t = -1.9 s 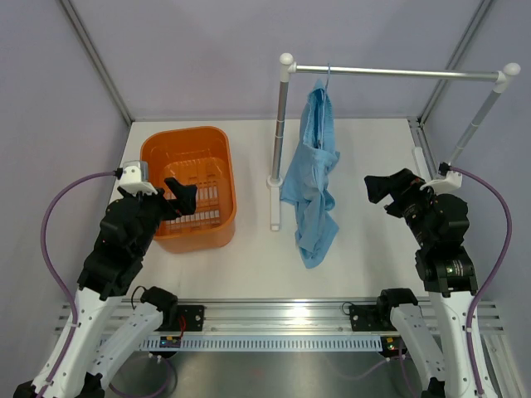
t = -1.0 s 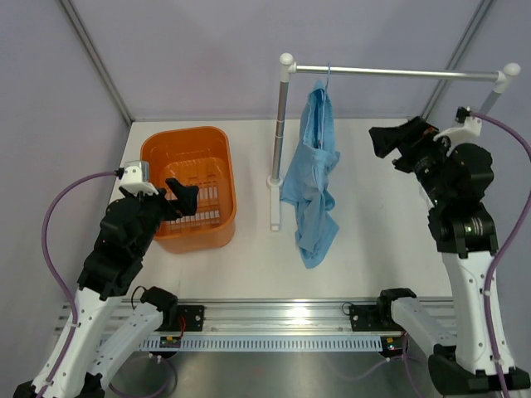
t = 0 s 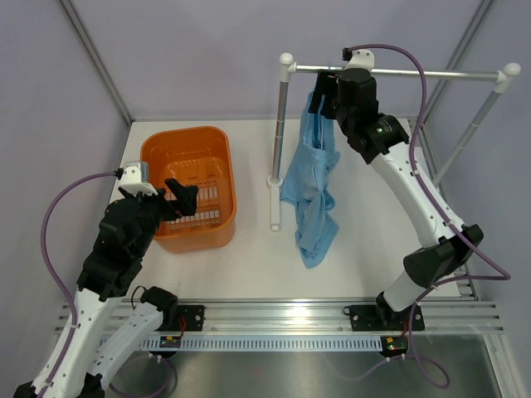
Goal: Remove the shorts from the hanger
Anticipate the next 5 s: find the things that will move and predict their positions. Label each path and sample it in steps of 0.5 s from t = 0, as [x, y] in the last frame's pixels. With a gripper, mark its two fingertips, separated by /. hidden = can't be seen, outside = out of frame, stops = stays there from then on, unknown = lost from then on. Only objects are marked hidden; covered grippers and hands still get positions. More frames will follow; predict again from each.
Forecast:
light blue shorts: [312, 178] [315, 177] [319, 174] [315, 176] [321, 178] [332, 192] [345, 226] [348, 232] [348, 232] [348, 232] [349, 227]
blue wire hanger: [324, 114] [327, 112] [329, 112] [331, 112] [340, 119] [345, 134] [354, 169] [358, 177] stops
robot's left gripper: [166, 189]/[196, 186] [166, 189]/[196, 186] [166, 189]/[196, 186] [166, 189]/[196, 186] [166, 189]/[197, 186] [184, 186]/[213, 185] [258, 164]/[287, 170] [304, 154]/[333, 161] [318, 160]/[338, 165] [327, 160]/[327, 160] [311, 140]/[311, 140]
robot's right gripper: [314, 97]/[341, 100] [323, 92]/[336, 93] [324, 96]/[334, 98] [332, 96]/[332, 97] [339, 98]/[340, 98] [344, 116]/[344, 116] [349, 150]/[350, 150] [353, 158]/[353, 158] [352, 159]/[353, 158] [352, 160]/[353, 160] [355, 163]/[356, 163]

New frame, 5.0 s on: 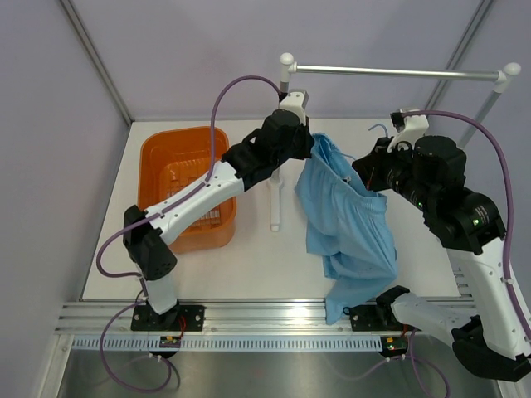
light blue shorts: [349, 227] [351, 234] [351, 261] [336, 244] [318, 266] [256, 163] [155, 121] [184, 122] [197, 156] [197, 183] [197, 187]
blue wire hanger: [358, 175] [359, 178] [355, 162] [376, 128] [375, 129] [372, 145] [373, 161] [370, 171] [363, 180] [357, 180] [349, 157]
robot's left gripper: [311, 140]/[311, 140] [311, 159]/[312, 159] [341, 228]/[341, 228] [309, 188]/[309, 189] [326, 213]/[326, 213] [230, 88]/[230, 88] outside [157, 25]/[157, 25] [152, 102]/[152, 102] [154, 145]/[184, 129] [165, 149]/[192, 133]
robot's right gripper: [355, 163]/[356, 163] [358, 163]/[359, 163] [355, 137]/[356, 137] [380, 95]/[381, 95] [376, 94]/[377, 94] [374, 110]/[375, 110] [380, 128]/[380, 129] [373, 140]/[374, 140] [364, 150]/[365, 150] [350, 150]/[351, 150] [343, 126]/[344, 126]

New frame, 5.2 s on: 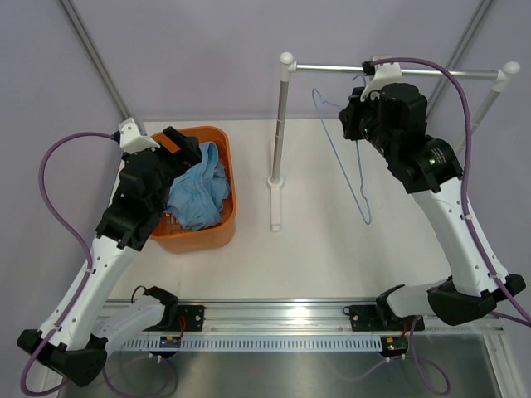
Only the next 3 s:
blue wire hanger: [346, 146] [332, 123] [327, 127] [326, 127] [325, 112] [326, 126] [324, 112]
robot's left gripper: [167, 153]/[195, 138] [166, 157]/[194, 143] [165, 157]/[193, 143] [165, 157]/[192, 143] [165, 158]/[193, 145] [159, 164]/[190, 156] [169, 181]/[201, 178]
robot's right gripper: [342, 114]/[343, 113] [328, 92]/[329, 92] [321, 101]/[322, 100] [320, 106]/[321, 106] [311, 108]/[339, 106] [347, 129]/[382, 131] [353, 155]/[386, 158]

